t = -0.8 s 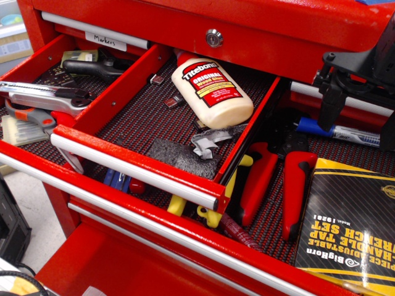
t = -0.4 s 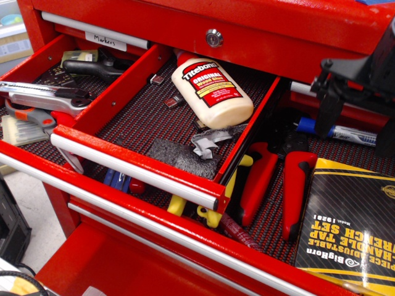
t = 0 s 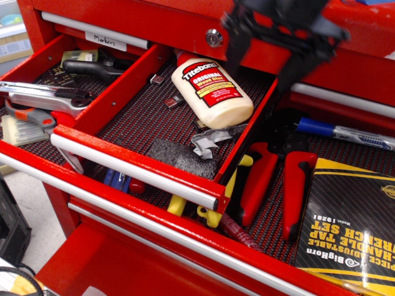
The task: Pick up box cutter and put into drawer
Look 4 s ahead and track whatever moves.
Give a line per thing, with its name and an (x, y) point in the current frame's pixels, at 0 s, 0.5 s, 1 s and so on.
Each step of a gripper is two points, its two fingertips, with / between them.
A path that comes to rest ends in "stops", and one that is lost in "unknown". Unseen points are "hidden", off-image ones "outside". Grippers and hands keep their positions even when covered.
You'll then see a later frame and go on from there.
silver box cutter: (45, 97) (45, 97) (45, 97) (45, 97) (46, 97) (47, 98) (64, 78) (138, 47) (181, 69)
black robot gripper: (230, 74)/(281, 91) (144, 58)/(186, 54) (76, 63)/(112, 45) (36, 99)/(71, 79) (25, 111)/(57, 90) (22, 108)/(52, 90) (44, 60)/(77, 53) (129, 18)/(155, 14) (180, 31)/(196, 25)

